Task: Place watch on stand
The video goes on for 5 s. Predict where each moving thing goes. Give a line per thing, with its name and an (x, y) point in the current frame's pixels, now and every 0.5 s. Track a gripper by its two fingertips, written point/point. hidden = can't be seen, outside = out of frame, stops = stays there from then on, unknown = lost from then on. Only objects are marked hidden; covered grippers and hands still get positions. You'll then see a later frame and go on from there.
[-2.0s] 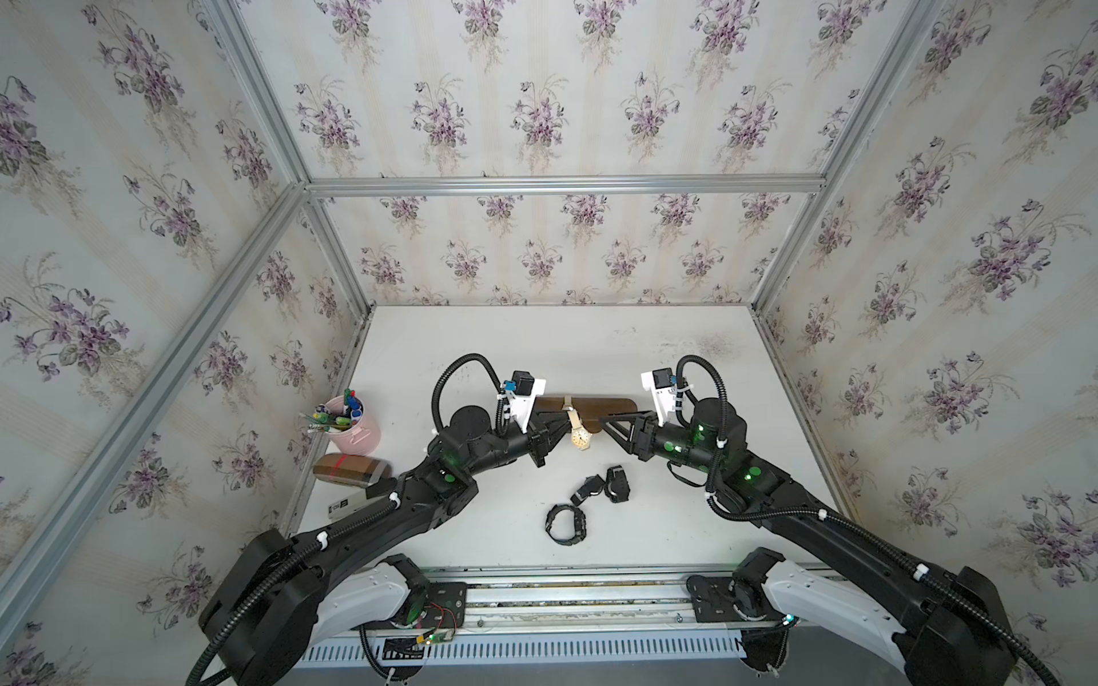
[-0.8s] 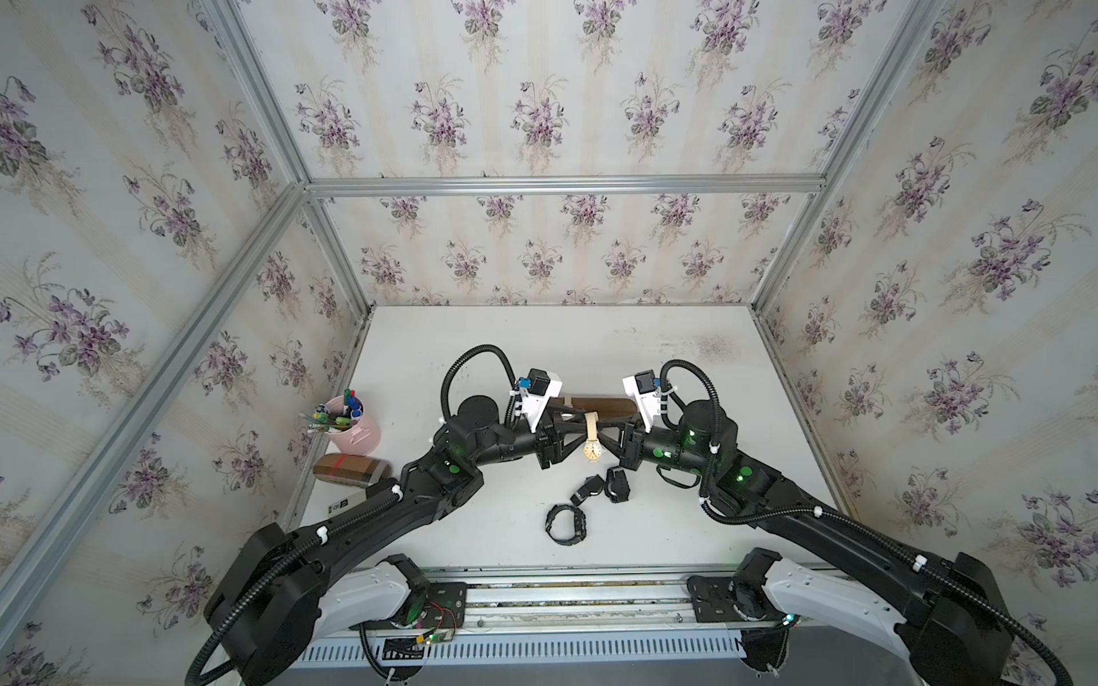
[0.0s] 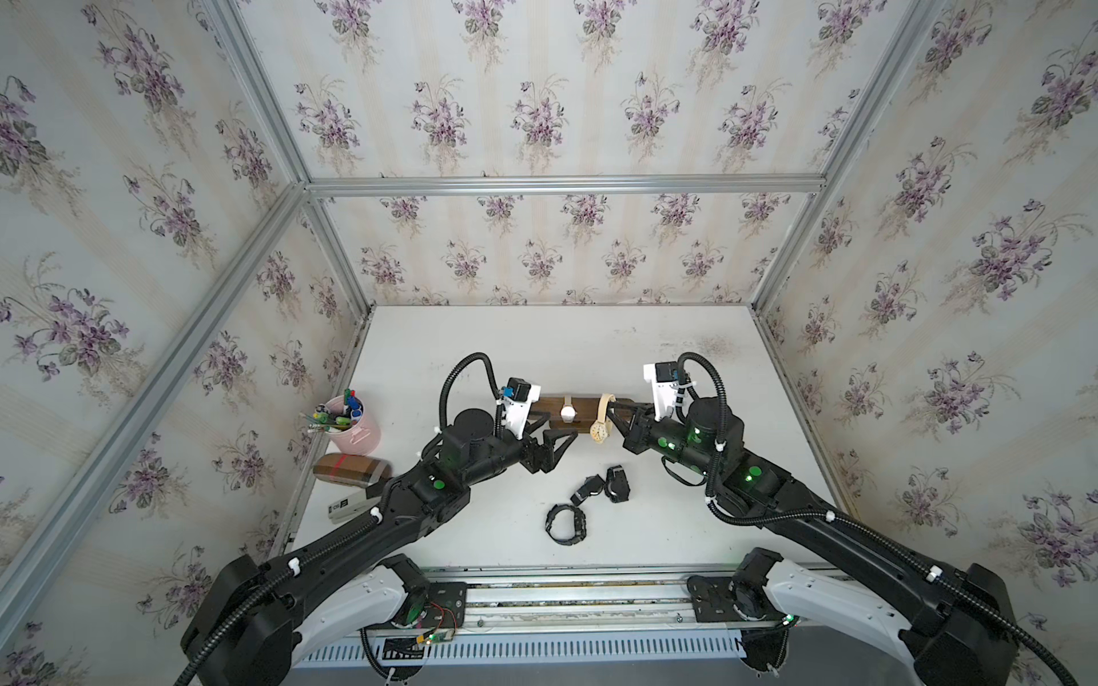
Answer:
beige watch: (600, 420) (590, 415) (588, 415) (585, 414) (583, 413) (583, 414) (583, 416) (582, 416) (579, 414) (561, 413) hidden
robot's left gripper: (552, 415)/(577, 433) (564, 418)/(594, 440) (576, 422)/(600, 438) (585, 427)/(599, 437) (583, 428)/(598, 439) (584, 428)/(599, 439) (583, 430)/(596, 439) (584, 433)/(594, 440) (582, 430)/(592, 437) (560, 416)/(571, 424) (517, 406)/(529, 411)
robot's right gripper: (604, 406)/(605, 406) (595, 402)/(596, 401) (592, 402)/(593, 402) (586, 406)/(587, 406) (586, 407)/(587, 407) (584, 408)/(585, 408) (584, 409)/(585, 409) (585, 408)/(586, 408) (587, 409)/(588, 409) (595, 422)/(605, 418) (634, 405)/(646, 405)

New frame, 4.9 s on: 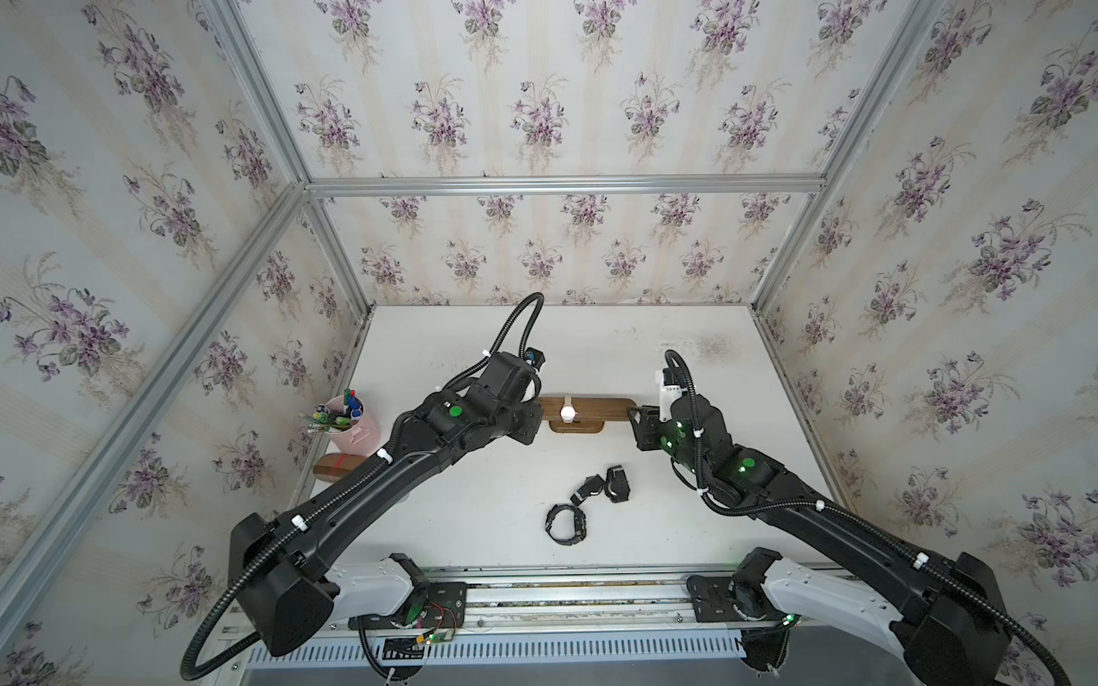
robot's left gripper: (525, 408)/(538, 413) (499, 404)/(511, 407) (505, 401)/(517, 403) (513, 403)/(525, 405) (518, 401)/(530, 403) (523, 403)/(534, 405) (526, 400)/(538, 403) (530, 400)/(541, 402) (531, 397)/(545, 400) (534, 402)/(547, 406) (532, 404)/(549, 409)

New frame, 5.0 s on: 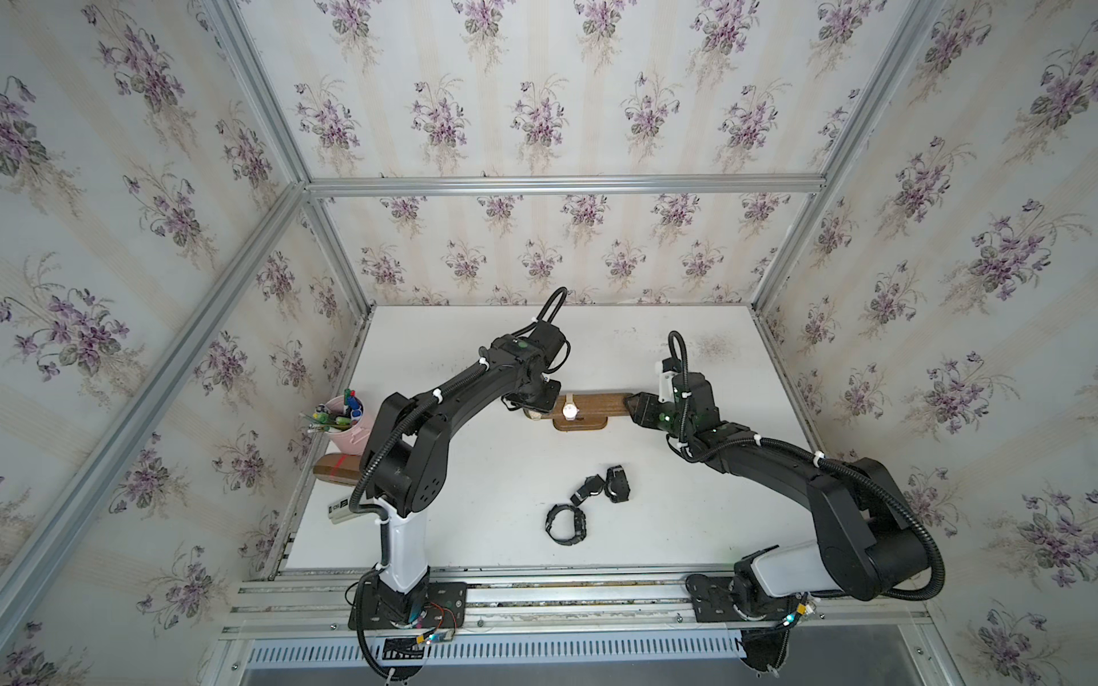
robot's right gripper: (624, 401)/(638, 404) (626, 400)/(642, 404) (624, 402)/(639, 405) (621, 400)/(641, 404) (625, 414)/(648, 419) (620, 417)/(640, 422) (620, 432)/(645, 438) (621, 437)/(639, 441) (625, 423)/(643, 426) (611, 447)/(641, 445) (616, 439)/(645, 437)

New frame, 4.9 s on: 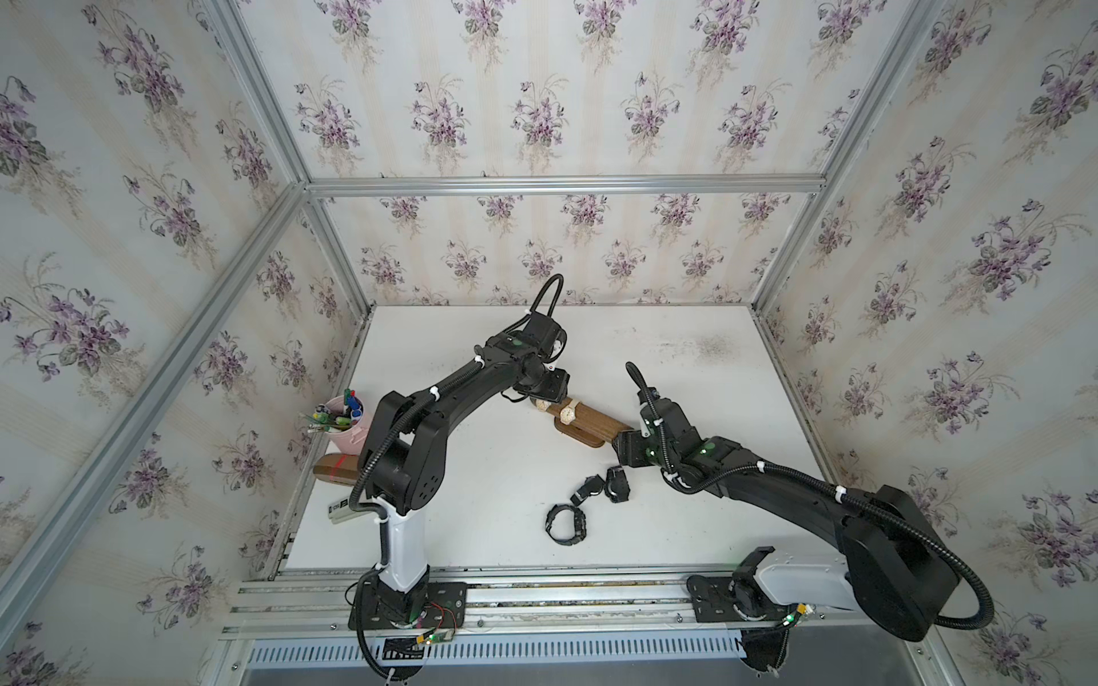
robot's left gripper: (544, 390)/(565, 396) (546, 394)/(567, 399) (555, 397)/(576, 402) (558, 394)/(579, 400) (553, 393)/(578, 399) (490, 440)/(524, 444) (484, 466)/(516, 466) stops
robot's right gripper: (614, 442)/(644, 440) (622, 431)/(650, 430) (621, 431)/(648, 430) (622, 425)/(649, 424) (622, 421)/(652, 420) (606, 456)/(635, 447) (584, 487)/(608, 479) (582, 498)/(603, 493) (580, 497)/(597, 491) (567, 480)/(585, 472) (576, 490)/(592, 478)

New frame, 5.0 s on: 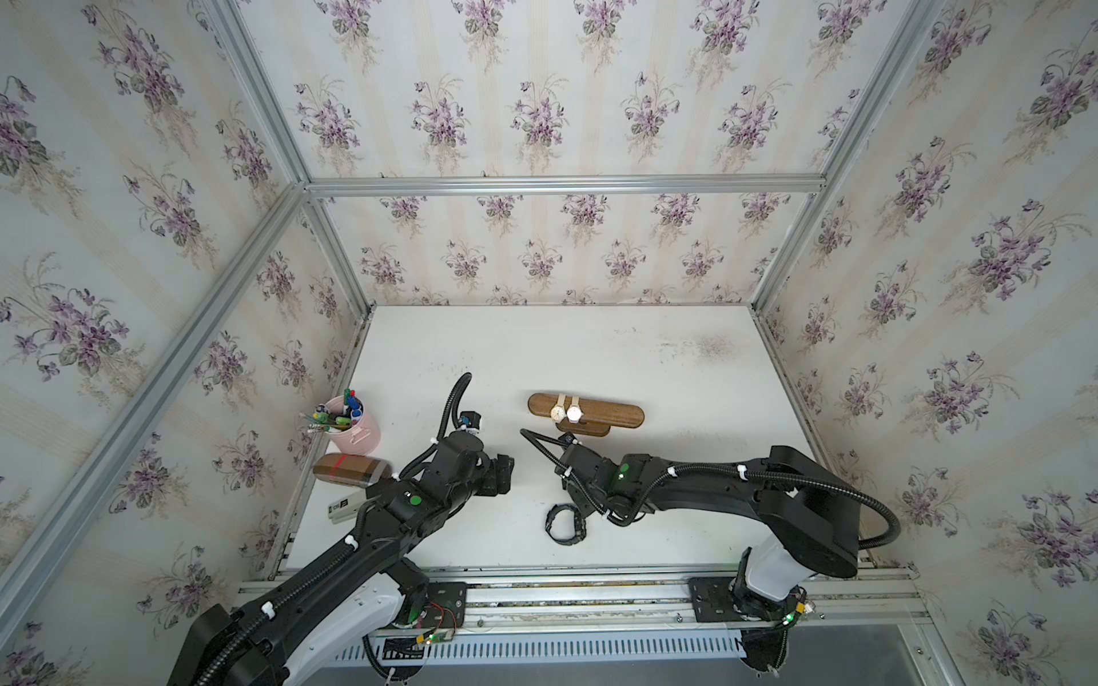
black square-faced watch: hidden hidden (580, 473) (580, 454) (575, 441) (571, 434) (581, 431) (582, 432) (578, 431) (574, 434) (570, 437)
robot's left gripper: (478, 461)/(512, 462) (481, 460)/(515, 461) (481, 461)/(515, 462) (494, 454)/(526, 458) (525, 440)/(551, 452) (563, 428)/(584, 443) (582, 433)/(596, 446) (586, 434)/(598, 443) (569, 425)/(588, 437) (562, 425)/(575, 432) (565, 427)/(566, 428)
robot's right gripper: (576, 490)/(592, 478) (582, 474)/(589, 469) (589, 467)/(589, 466) (591, 456)/(592, 456) (591, 437)/(592, 436) (584, 439)/(585, 439) (591, 431)/(592, 431) (591, 434)/(592, 434) (588, 430)/(588, 430) stops

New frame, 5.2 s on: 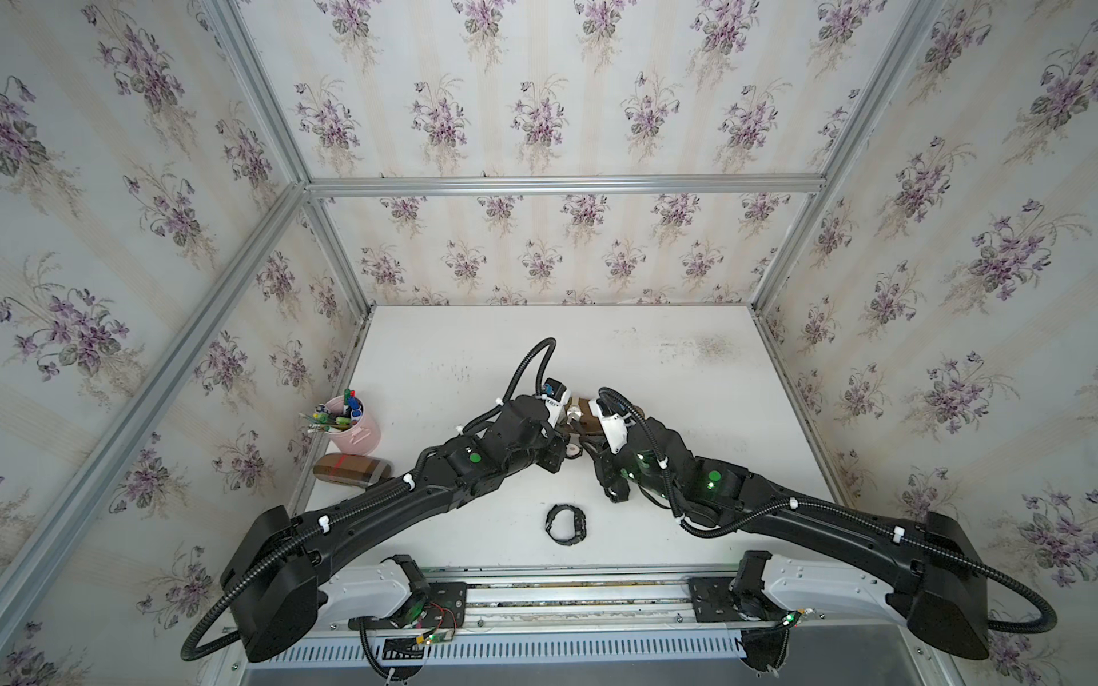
black square-faced watch: (570, 442) (569, 445) (575, 452) (575, 453) (581, 448) (601, 430) (612, 422) stops
robot's left gripper: (566, 432)/(567, 433) (569, 431)/(570, 432) (582, 440)/(583, 441) (583, 440)/(584, 441) (584, 443)/(584, 444) (563, 425)/(586, 446) (540, 425)/(570, 441) (576, 421)/(601, 446) (588, 418)/(613, 442) (597, 418)/(615, 436) (598, 420)/(615, 439)
robot's right gripper: (580, 440)/(584, 437) (584, 455)/(595, 444) (574, 467)/(580, 457) (569, 469)/(570, 468) (568, 469)/(569, 467) (587, 447)/(587, 446) (606, 417)/(607, 417) stops

